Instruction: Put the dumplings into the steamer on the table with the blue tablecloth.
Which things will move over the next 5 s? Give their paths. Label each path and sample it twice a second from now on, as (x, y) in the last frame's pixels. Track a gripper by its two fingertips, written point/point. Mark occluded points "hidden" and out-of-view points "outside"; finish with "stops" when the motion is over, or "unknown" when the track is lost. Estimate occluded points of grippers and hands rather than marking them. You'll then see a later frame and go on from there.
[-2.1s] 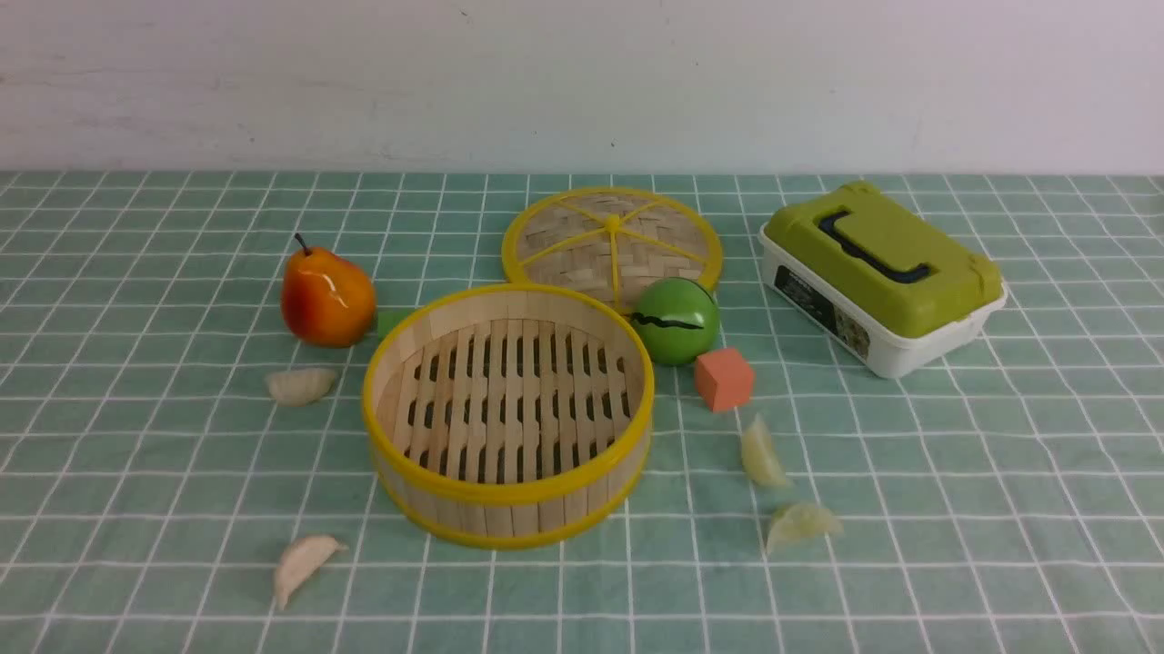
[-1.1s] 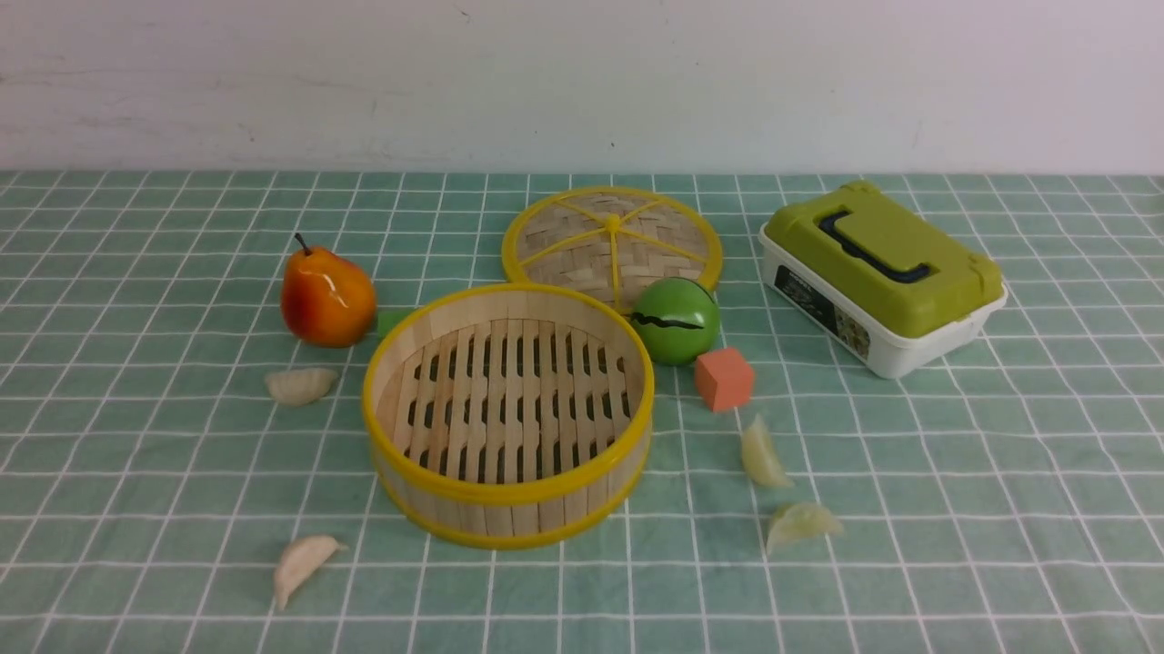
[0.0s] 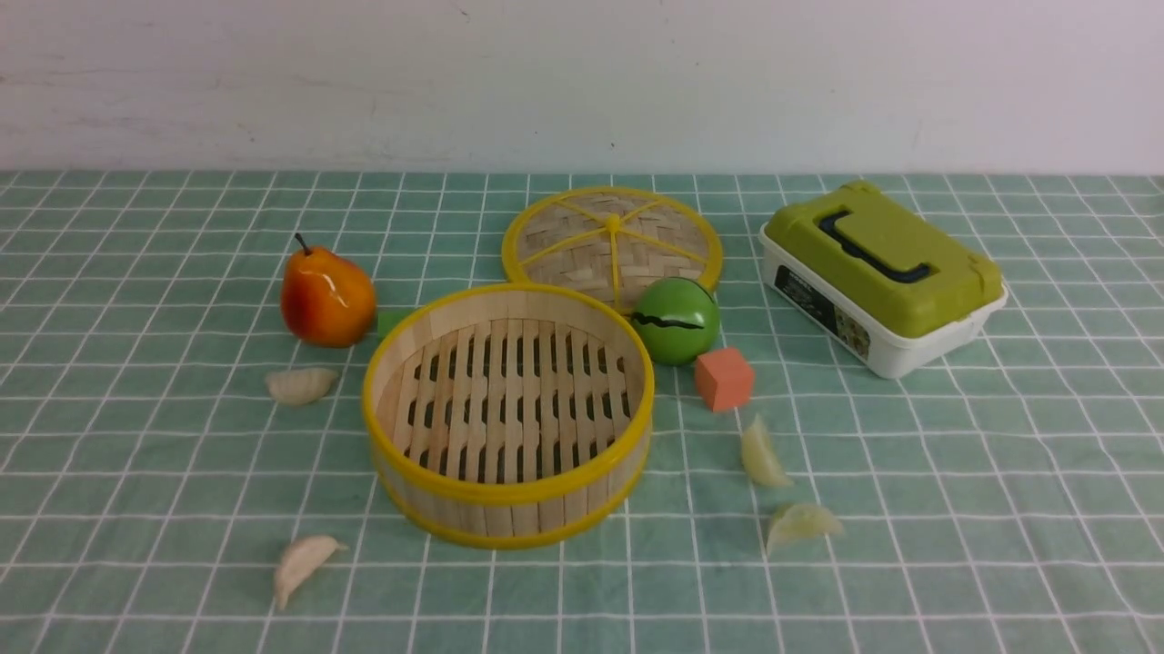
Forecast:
white dumpling: (300, 385) (300, 385) (300, 385) (300, 385) (295, 388) (279, 391) (263, 383) (255, 385) (267, 357) (296, 321) (472, 366)
robot's left gripper: outside outside (229, 361)/(229, 361) (264, 310)/(320, 336) (290, 348)/(344, 379) (286, 387)/(304, 392) (319, 318)/(319, 318) (335, 278)/(335, 278) (251, 371)/(300, 370) (305, 293)/(331, 289) (482, 356)/(508, 355)
robot's right gripper: outside outside (1042, 564)/(1044, 563) (976, 548)/(978, 547) (970, 543)/(973, 542) (966, 539)/(970, 538) (965, 538)/(970, 536) (964, 535)/(969, 533) (944, 549)/(950, 548) stops

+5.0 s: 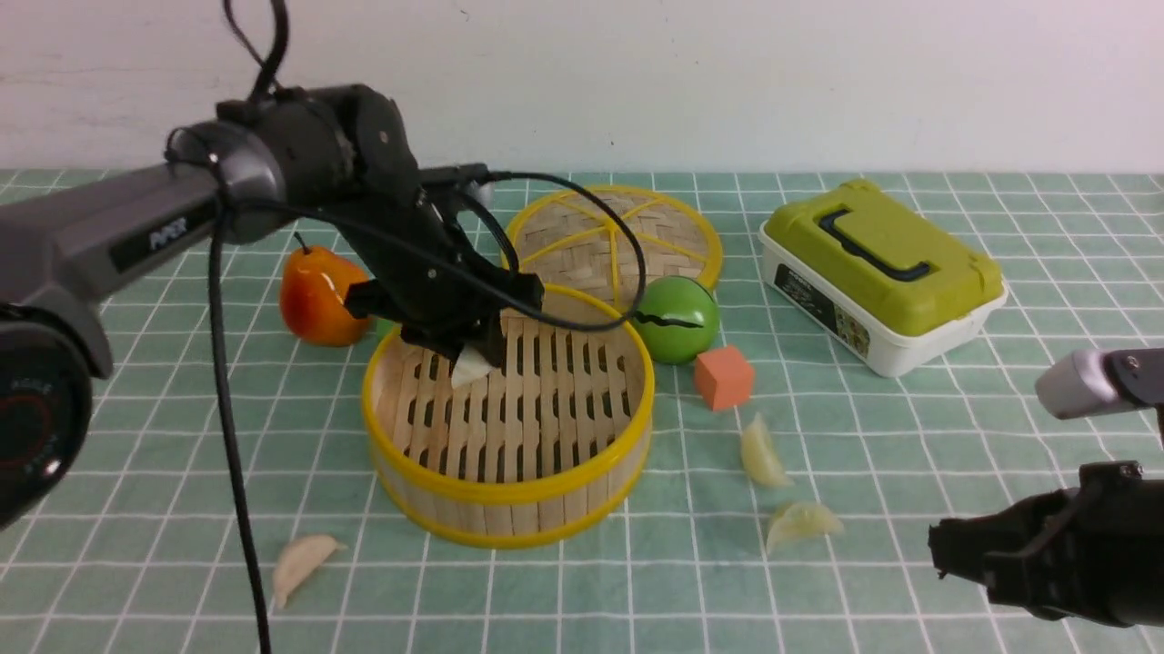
white dumpling: (304, 565) (304, 565) (304, 565) (301, 573) (392, 495) (529, 374) (558, 374) stops
robot's left gripper: (482, 352)/(507, 351) (424, 322)/(474, 324) (275, 504)/(325, 511) (312, 549)/(345, 557) (357, 375)/(394, 376) (537, 351)/(570, 354) (549, 340)/(594, 344) outside (53, 290)/(53, 290) outside outside
robot's right gripper: (936, 549)/(943, 547) (928, 554)/(937, 552) (920, 559)/(930, 556) (916, 554)/(927, 551) (914, 556)/(926, 553) (912, 560)/(924, 557) (908, 568)/(921, 564) (867, 574)/(916, 562) (728, 464)/(772, 444) (737, 465)/(762, 453) (706, 352)/(734, 347)

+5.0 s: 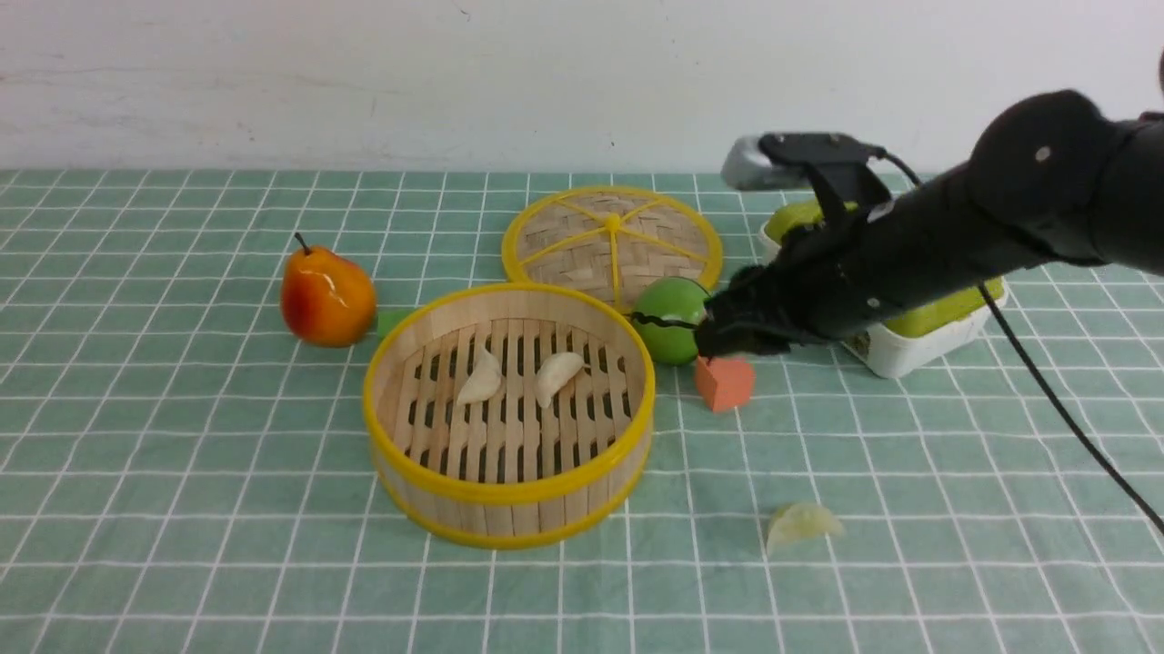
pale green dumpling: (800, 525) (800, 525) (800, 525) (800, 525) (800, 525) (776, 497) (715, 427) (637, 400) (552, 430) (541, 429) (536, 429)
robot's right gripper: (706, 352)/(734, 347) (455, 416)/(487, 409) (447, 447)/(493, 438) (530, 227)/(590, 220) (815, 523)/(865, 493) (783, 559)/(803, 508) (792, 535)/(804, 516) (564, 370)/(586, 360) (540, 426)/(565, 422) (558, 336)/(596, 328) outside

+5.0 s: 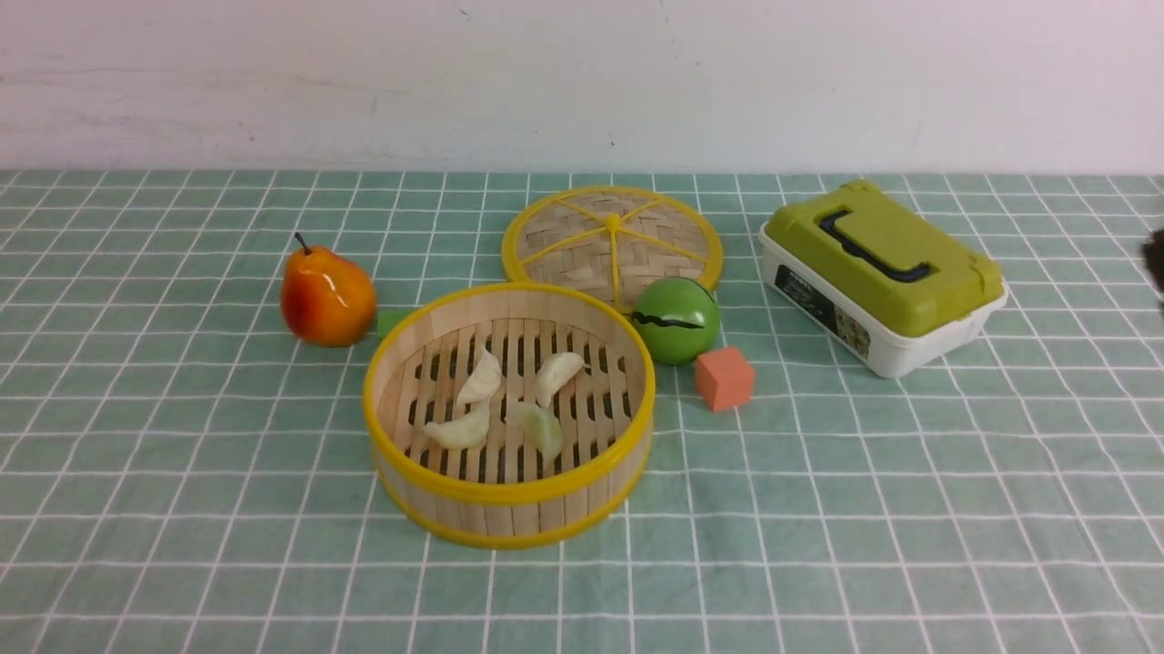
robot's right gripper: (1147, 246)/(1147, 246) outside outside outside outside outside outside stops

